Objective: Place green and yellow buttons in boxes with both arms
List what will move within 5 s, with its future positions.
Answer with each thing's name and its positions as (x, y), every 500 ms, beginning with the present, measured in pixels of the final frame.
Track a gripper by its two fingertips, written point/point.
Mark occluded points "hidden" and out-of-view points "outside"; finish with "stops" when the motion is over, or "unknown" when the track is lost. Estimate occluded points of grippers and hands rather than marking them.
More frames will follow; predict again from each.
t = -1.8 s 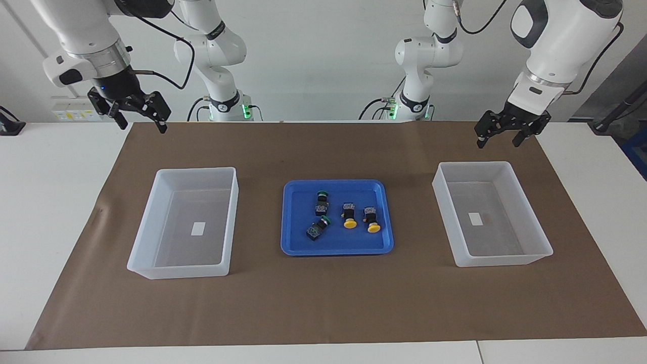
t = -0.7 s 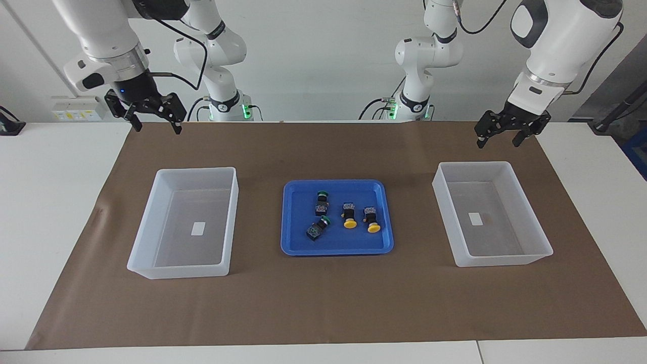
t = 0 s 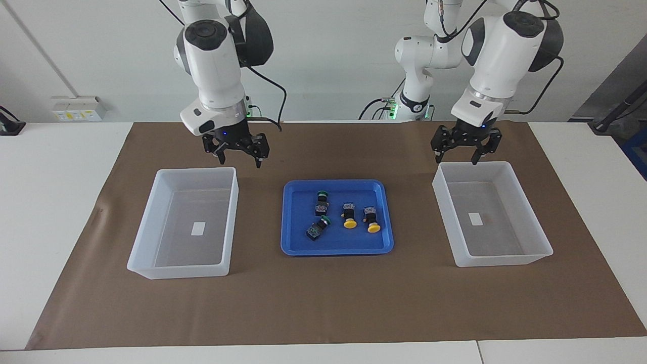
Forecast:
green push button: (317, 227) (317, 227) (317, 227) (317, 227) (317, 227) (317, 227) (317, 227) (317, 227) (300, 212) (241, 213) (191, 223)
yellow push button: (371, 219) (371, 219) (371, 219) (371, 219) (372, 219) (379, 217) (411, 206) (471, 213) (501, 222) (495, 235) (485, 244)
robot's left gripper: (440, 161)/(473, 162) (382, 190)/(412, 190) (365, 204)/(392, 203) (361, 215)/(379, 213) (362, 219)/(376, 217) (369, 214)/(380, 212) (400, 202)/(412, 200) (464, 210)/(477, 208) (495, 216)/(509, 215) (485, 232)/(498, 232) (478, 241)/(490, 241)
robot's right gripper: (224, 162)/(257, 166) (264, 189)/(294, 192) (269, 206)/(298, 204) (279, 205)/(308, 203) (290, 213)/(317, 219) (299, 223)/(325, 229) (300, 228)/(325, 235) (310, 231)/(322, 234) (303, 221)/(315, 224) (230, 208)/(244, 210) (179, 230)/(193, 227)

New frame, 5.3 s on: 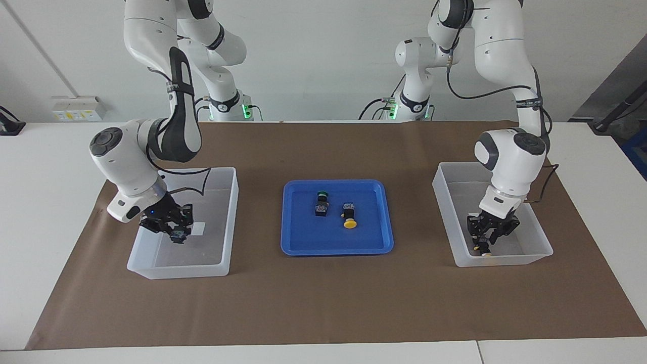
green push button: (321, 203) (321, 203) (321, 203) (321, 203) (321, 203) (321, 203) (321, 203) (321, 203) (322, 203) (323, 203) (307, 201)
yellow push button: (349, 215) (349, 215) (349, 215) (349, 215) (349, 215) (349, 215) (353, 215) (388, 207) (443, 217) (498, 228) (507, 241)
robot's left gripper: (477, 243)/(492, 243) (479, 233)/(510, 233) (451, 202)/(483, 203) (392, 195)/(423, 198) (357, 197)/(386, 199) (338, 210)/(364, 212) (344, 213)/(355, 214) (379, 204)/(391, 203) (447, 210)/(459, 209) (492, 222)/(505, 220) (496, 239)/(508, 237)
robot's right gripper: (174, 236)/(188, 233) (174, 243)/(193, 239) (173, 233)/(204, 227) (185, 208)/(217, 203) (224, 196)/(255, 193) (246, 191)/(277, 187) (263, 190)/(293, 187) (281, 195)/(310, 192) (312, 205)/(338, 202) (315, 210)/(334, 208) (312, 209)/(324, 208)

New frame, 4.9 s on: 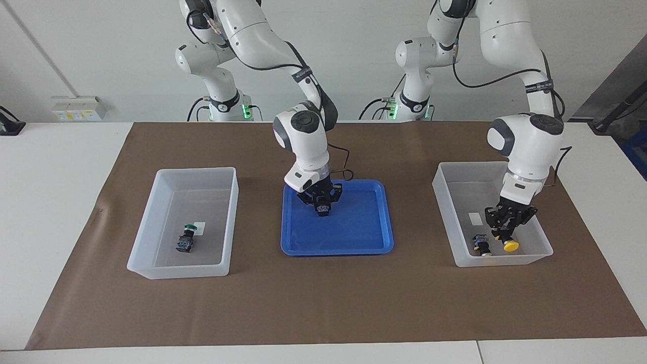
green push button: (322, 203) (265, 196) (197, 207) (197, 210) (199, 213) (204, 214) stops
robot's left gripper: (497, 235)/(509, 234) (494, 244)/(506, 243) (488, 245)/(516, 242) (480, 226)/(509, 224) (452, 189)/(484, 189) (469, 163)/(505, 164) (488, 158)/(524, 158) (477, 149)/(511, 149) (480, 146)/(515, 146) (490, 140)/(524, 139) (487, 144)/(521, 144)
robot's right gripper: (317, 210)/(329, 209) (261, 201)/(275, 201) (192, 211)/(206, 210) (194, 215)/(206, 214) (195, 217)/(207, 216) (197, 217)/(211, 216) (187, 216)/(215, 214) (169, 196)/(201, 195) (137, 158)/(174, 160) (123, 132)/(160, 135) (126, 133)/(163, 136)

